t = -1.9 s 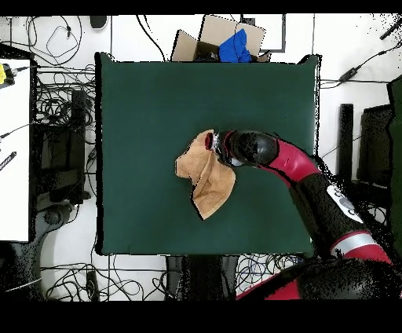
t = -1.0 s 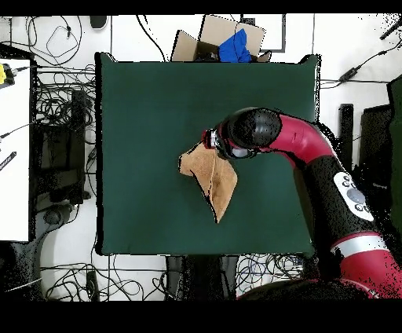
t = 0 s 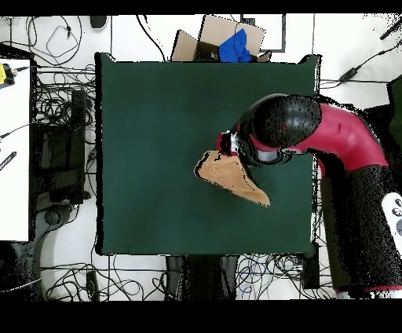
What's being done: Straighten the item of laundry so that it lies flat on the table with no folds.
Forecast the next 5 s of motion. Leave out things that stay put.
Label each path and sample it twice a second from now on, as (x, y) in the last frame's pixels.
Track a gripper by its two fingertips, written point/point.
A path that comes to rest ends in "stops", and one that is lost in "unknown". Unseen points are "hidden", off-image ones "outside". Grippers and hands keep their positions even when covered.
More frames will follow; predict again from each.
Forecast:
tan towel: (229, 174) (229, 163) (219, 161) (219, 161) (224, 163) (226, 164) (229, 169) (227, 175) (231, 191) (211, 210) (200, 205)
gripper: (233, 152)/(233, 152) (248, 158)/(248, 158) (249, 162)/(249, 162) (255, 171)/(255, 171) (259, 166)/(259, 166) (251, 168)/(251, 168) (246, 183)/(246, 183) (241, 189)/(241, 189) (235, 205)/(235, 205) (227, 222)/(227, 222) (200, 218)/(200, 218)

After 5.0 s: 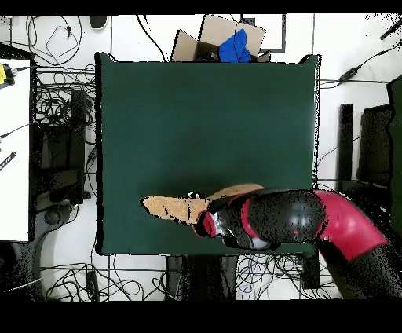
tan towel: (200, 205) (199, 192) (195, 195) (194, 195) (194, 195) (195, 194) (196, 192) (196, 189) (195, 185) (194, 180) (191, 175)
gripper: (200, 218)/(200, 218) (194, 213)/(194, 213) (197, 219)/(197, 219) (196, 211)/(196, 211) (197, 201)/(197, 201) (201, 195)/(201, 195) (206, 188)/(206, 188) (200, 174)/(200, 174) (200, 164)/(200, 164) (195, 150)/(195, 150) (183, 137)/(183, 137)

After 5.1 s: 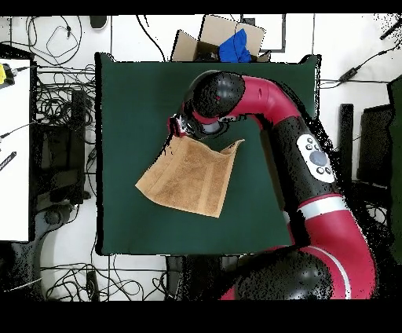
tan towel: (190, 174) (189, 171) (188, 168) (187, 163) (185, 161) stops
gripper: (181, 135)/(181, 135) (174, 129)/(174, 129) (173, 123)/(173, 123) (170, 113)/(170, 113) (162, 116)/(162, 116) (164, 113)/(164, 113) (165, 113)/(165, 113) (165, 114)/(165, 114) (167, 116)/(167, 116) (163, 116)/(169, 114) (160, 116)/(171, 113)

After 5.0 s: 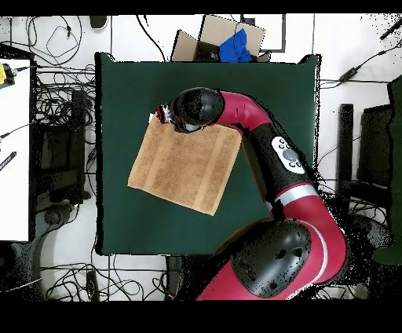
gripper: (160, 116)/(171, 113) (162, 113)/(173, 111) (166, 122)/(178, 119) (191, 118)/(204, 115) (212, 119)/(225, 115) (222, 136)/(235, 132) (223, 147)/(237, 144) (221, 153)/(234, 149) (221, 151)/(234, 147) (220, 156)/(232, 152) (226, 169)/(239, 166)

